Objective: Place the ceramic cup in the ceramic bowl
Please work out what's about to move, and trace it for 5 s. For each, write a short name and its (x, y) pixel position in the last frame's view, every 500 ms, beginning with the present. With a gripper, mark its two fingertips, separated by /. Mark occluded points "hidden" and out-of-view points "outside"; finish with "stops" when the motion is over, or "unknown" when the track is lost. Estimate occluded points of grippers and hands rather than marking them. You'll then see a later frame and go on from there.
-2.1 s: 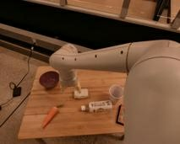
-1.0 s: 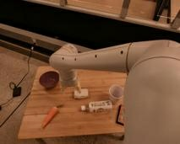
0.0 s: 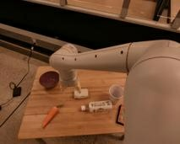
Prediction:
white cup: (116, 94) (116, 94) (116, 94) (116, 94) (116, 94) (116, 94) (116, 94) (115, 94) (113, 93) (112, 91) (108, 87)
robot's right gripper: (63, 94)/(81, 92) (66, 93)/(84, 91) (79, 88)/(96, 87) (91, 87)/(107, 87) (98, 89)/(114, 89) (101, 91)/(116, 93) (100, 93)/(115, 95) (104, 94)/(109, 94) (106, 93)/(107, 93) (106, 92)/(107, 92) (101, 87)/(102, 87)

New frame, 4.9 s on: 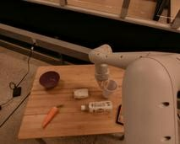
white cup: (110, 88) (101, 82) (95, 80) hidden hidden hidden hidden hidden hidden hidden hidden
robot's right gripper: (102, 88)/(103, 88) (93, 84)/(94, 83) (82, 81)/(83, 81) (72, 80)/(73, 80) (62, 78)/(63, 77) (54, 77)/(55, 76) (51, 72)/(52, 71) (46, 76)/(47, 75) (44, 78)/(45, 77) (43, 80)/(44, 79) (42, 82)/(43, 81)

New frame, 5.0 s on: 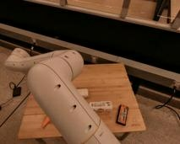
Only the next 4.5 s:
robot's right gripper: (42, 82)/(43, 81) (41, 84)/(43, 80) (39, 89)/(47, 76) (39, 89)/(47, 74) (37, 87)/(46, 73) (35, 84)/(44, 68) (40, 78)/(50, 63) (45, 75)/(57, 60) (47, 72)/(63, 59) (48, 71)/(65, 59)

